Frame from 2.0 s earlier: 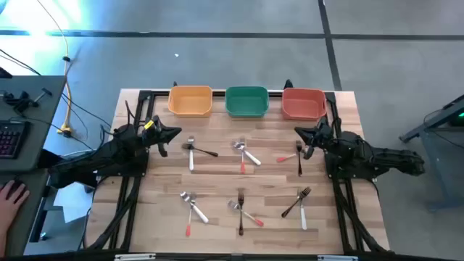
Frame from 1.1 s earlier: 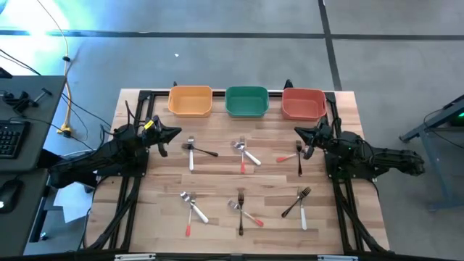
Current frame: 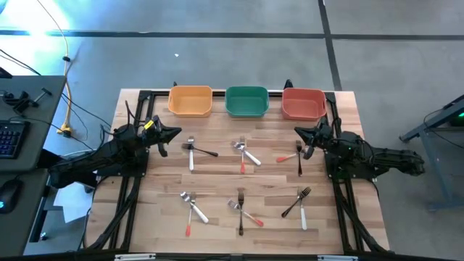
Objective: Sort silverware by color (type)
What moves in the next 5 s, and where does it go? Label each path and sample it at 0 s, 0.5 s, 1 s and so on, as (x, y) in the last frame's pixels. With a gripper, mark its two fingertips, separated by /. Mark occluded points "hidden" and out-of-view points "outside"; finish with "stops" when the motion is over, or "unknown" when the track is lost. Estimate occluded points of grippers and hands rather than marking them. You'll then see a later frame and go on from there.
red-handled spoon: (294, 155) (294, 155) (294, 155) (294, 155) (294, 155) (294, 155) (294, 155) (283, 140) (271, 120) (260, 107) (251, 104)
robot's right gripper: (295, 128)/(295, 128) (295, 128)/(295, 128) (297, 125)/(297, 125) (290, 128)/(290, 128) (284, 144)/(285, 141) (291, 159)/(292, 154) (291, 159)/(291, 155) (291, 156)/(291, 156) (277, 143)/(277, 143) (248, 98)/(248, 98) (247, 101)/(247, 101)

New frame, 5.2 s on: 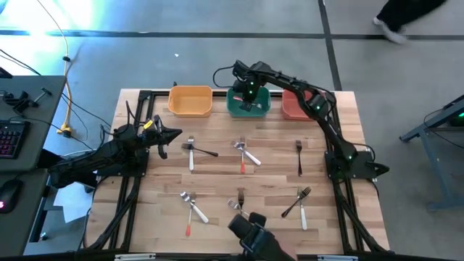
black spoon: (199, 150) (199, 150) (199, 150) (199, 150) (199, 150) (199, 150) (199, 150) (199, 150) (199, 150) (201, 137) (192, 107)
robot's left gripper: (182, 131)/(182, 131) (181, 130)/(181, 130) (181, 130)/(181, 130) (181, 129)/(181, 129) (188, 136)/(188, 136) (198, 139)/(198, 139) (199, 143)/(200, 145) (198, 147)/(198, 152) (196, 147)/(195, 150) (195, 139)/(195, 139) (188, 105)/(188, 105)
robot's right gripper: (247, 103)/(247, 103) (241, 97)/(243, 94) (232, 98)/(232, 98) (244, 106)/(244, 106) (251, 127)/(251, 127) (251, 121)/(251, 121) stops

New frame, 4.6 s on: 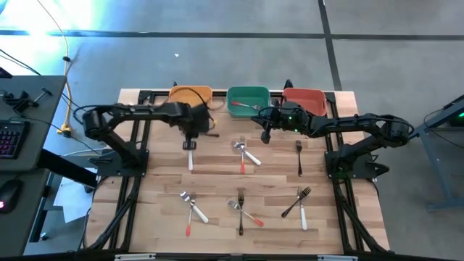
black spoon: (201, 133) (190, 100) (191, 103) (192, 105) stops
white-handled spoon: (246, 153) (246, 153) (246, 153) (246, 153) (246, 153) (246, 153) (246, 153) (246, 153) (248, 152) (261, 139) (288, 119)
robot's left gripper: (196, 133)/(196, 133) (186, 102)/(186, 102) (185, 105)/(185, 105) (186, 101)/(187, 102) (201, 105)/(201, 105) (208, 127)/(208, 127) (202, 134)/(202, 134) stops
robot's right gripper: (251, 118)/(251, 118) (251, 118)/(251, 118) (251, 118)/(251, 118) (251, 118)/(251, 118) (250, 126)/(250, 126) (251, 146)/(253, 143) (250, 151)/(252, 146) (246, 155)/(248, 151) (247, 155)/(248, 154) (256, 148)/(257, 147) (295, 113)/(295, 112)

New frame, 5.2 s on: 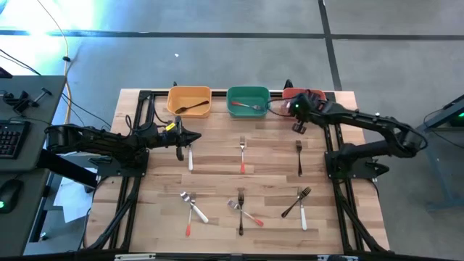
robot's left gripper: (201, 135)/(201, 135) (201, 135)/(201, 135) (201, 135)/(201, 135) (202, 135)/(202, 135) (204, 137)/(204, 137) (209, 154)/(209, 154) (206, 169)/(206, 170) (196, 184)/(194, 189) (191, 195)/(188, 201) (191, 198)/(189, 204) (196, 202)/(193, 208)
robot's right gripper: (301, 110)/(301, 109) (305, 108)/(306, 107) (303, 108)/(304, 107) (304, 106)/(306, 102) (294, 104)/(295, 102) (267, 123)/(267, 123) (262, 135)/(262, 135) stops

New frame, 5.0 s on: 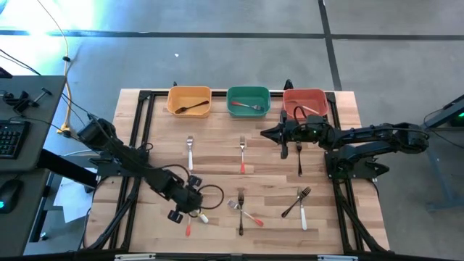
white-handled spoon: (194, 207) (195, 207) (196, 207) (196, 202) (202, 183) (204, 175) (204, 172) (205, 168) (204, 159) (200, 147) (192, 133)
robot's left gripper: (196, 202)/(193, 208) (197, 203)/(193, 208) (196, 203)/(194, 207) (195, 200)/(195, 201) (203, 183)/(202, 184) (202, 173)/(201, 174) (203, 172)/(203, 174) (202, 170)/(202, 171) (203, 160)/(204, 161) (199, 148)/(199, 149) (189, 132)/(190, 133)
robot's right gripper: (261, 134)/(261, 133) (261, 134)/(261, 133) (261, 134)/(261, 133) (261, 128)/(261, 128) (258, 117)/(258, 117) (255, 116)/(255, 116) (255, 117)/(255, 117) (254, 119)/(254, 119) (254, 119)/(254, 119) (245, 122)/(245, 122) (227, 124)/(227, 124)

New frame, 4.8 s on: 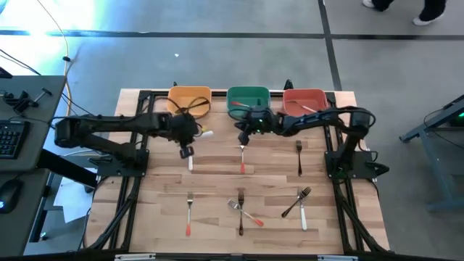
white-handled spoon: (195, 137) (186, 124) (182, 112) (185, 104) (198, 100) (203, 98) (208, 101) (215, 105) (218, 107) (231, 94) (292, 91)
robot's left gripper: (193, 138)/(193, 139) (183, 124)/(183, 125) (182, 112)/(182, 113) (181, 104)/(182, 105) (197, 104)/(197, 105) (204, 100)/(204, 101) (209, 103)/(209, 104) (216, 107)/(216, 108) (219, 109)/(219, 110) (217, 106)/(217, 109) (216, 107)/(216, 109)
robot's right gripper: (234, 126)/(234, 125) (218, 126)/(218, 126) (217, 127)/(217, 127) (217, 126)/(217, 126) (218, 115)/(218, 115) (216, 102)/(217, 100) (214, 97)/(216, 89) (212, 104)/(213, 96) (212, 104)/(213, 102) (226, 90)/(226, 89) (283, 87)/(284, 86)

